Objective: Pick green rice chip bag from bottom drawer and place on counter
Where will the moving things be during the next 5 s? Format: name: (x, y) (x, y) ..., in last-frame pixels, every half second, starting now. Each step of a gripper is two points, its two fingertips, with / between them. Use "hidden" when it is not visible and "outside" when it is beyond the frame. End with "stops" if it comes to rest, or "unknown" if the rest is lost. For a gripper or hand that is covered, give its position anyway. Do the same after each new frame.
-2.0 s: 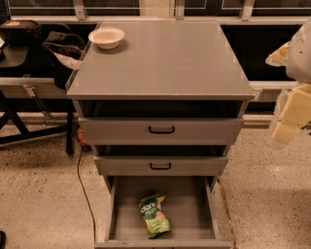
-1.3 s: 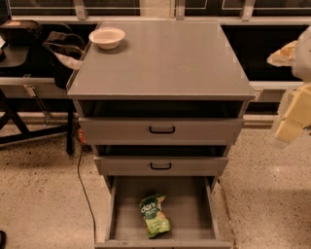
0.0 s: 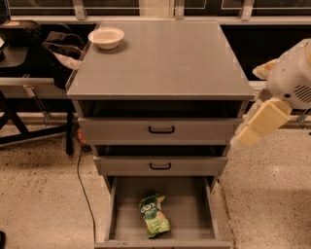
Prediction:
robot gripper: (235, 146)/(254, 72) (220, 150)/(245, 79) (218, 152)/(247, 81) (205, 160)/(236, 93) (195, 166)/(224, 104) (188, 172)/(214, 116) (183, 177)/(205, 127) (181, 182)/(199, 135) (181, 184)/(197, 138) (181, 189)/(197, 142) (178, 198)/(195, 148)

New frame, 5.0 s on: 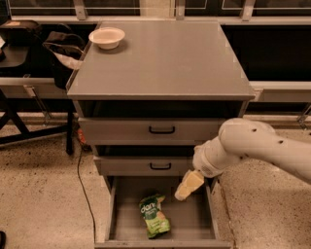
robot gripper: (178, 198)/(195, 148) (175, 204)/(189, 156) (173, 208)/(186, 161) (169, 209)/(185, 162) (164, 209)/(182, 166) (162, 209)/(180, 170) (161, 211)/(178, 174) (160, 215)/(178, 176) (159, 217)/(176, 179) (158, 219)/(173, 183) (158, 220)/(172, 185)

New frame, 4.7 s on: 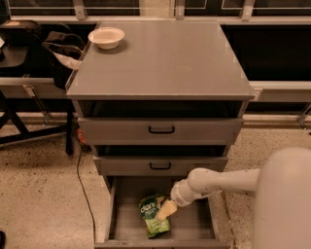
robot gripper: (157, 219)/(173, 184) (158, 220)/(171, 186) (158, 220)/(170, 188) (159, 221)/(169, 190) (159, 221)/(167, 193) (157, 221)/(164, 196) (156, 222)/(162, 198) (155, 223)/(161, 200) (155, 225)/(160, 202) (154, 226)/(159, 203) (154, 228)/(158, 204)

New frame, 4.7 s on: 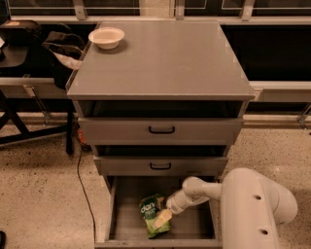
robot gripper: (154, 227)/(158, 204) (153, 228)/(158, 205) (153, 230)/(158, 206) (153, 230)/(157, 207) (155, 227)/(157, 209) stops

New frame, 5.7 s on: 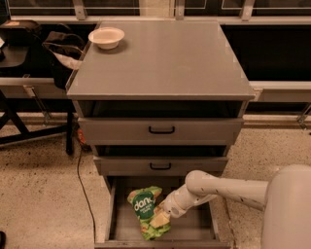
green rice chip bag: (149, 212) (147, 211) (143, 208) (142, 205) (140, 202) (136, 194) (133, 182) (132, 166) (130, 150) (128, 136) (128, 125)
robot gripper: (151, 225)/(155, 212) (150, 225)/(154, 211) (146, 224)/(151, 210) (146, 222)/(150, 207) (144, 219)/(149, 203) (142, 212)/(147, 196) (139, 202)/(145, 186) (138, 187)/(144, 171) (137, 172)/(143, 155) (136, 160)/(143, 141) (135, 149)/(143, 130)

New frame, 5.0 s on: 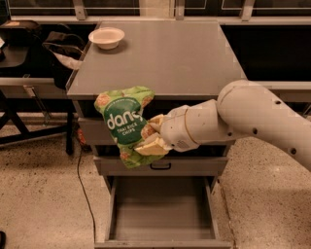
green rice chip bag: (128, 125) (125, 116) (123, 100) (122, 82) (120, 63) (120, 52) (121, 54) (120, 50) (116, 38) (117, 32) (119, 36)
robot gripper: (135, 149)/(143, 130) (131, 140)/(139, 120) (128, 124)/(137, 104) (127, 106)/(135, 86) (124, 87)/(133, 67) (122, 74)/(130, 55) (122, 74)/(129, 57) (121, 69)/(128, 52) (117, 57)/(124, 40) (117, 51)/(123, 35) (118, 53)/(124, 37)

